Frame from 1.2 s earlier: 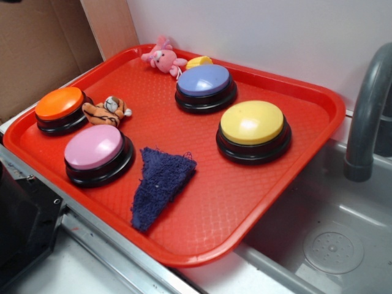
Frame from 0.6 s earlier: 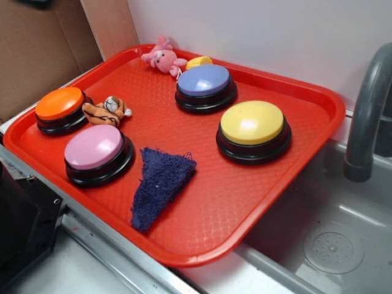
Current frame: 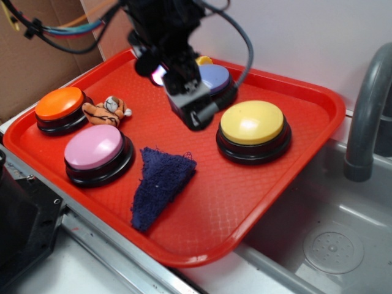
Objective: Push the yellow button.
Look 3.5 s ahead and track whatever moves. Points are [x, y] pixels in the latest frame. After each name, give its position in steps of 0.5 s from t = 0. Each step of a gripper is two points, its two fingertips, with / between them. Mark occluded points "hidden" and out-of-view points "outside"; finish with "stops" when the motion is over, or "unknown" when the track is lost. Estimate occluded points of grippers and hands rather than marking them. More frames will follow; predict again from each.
robot's right gripper: [168, 84]/[198, 116] [195, 86]/[223, 112] [229, 108]/[259, 134] [221, 112]/[250, 138] [199, 68]/[229, 93] [182, 52]/[210, 76] [157, 38]/[188, 58] [140, 37]/[172, 57]

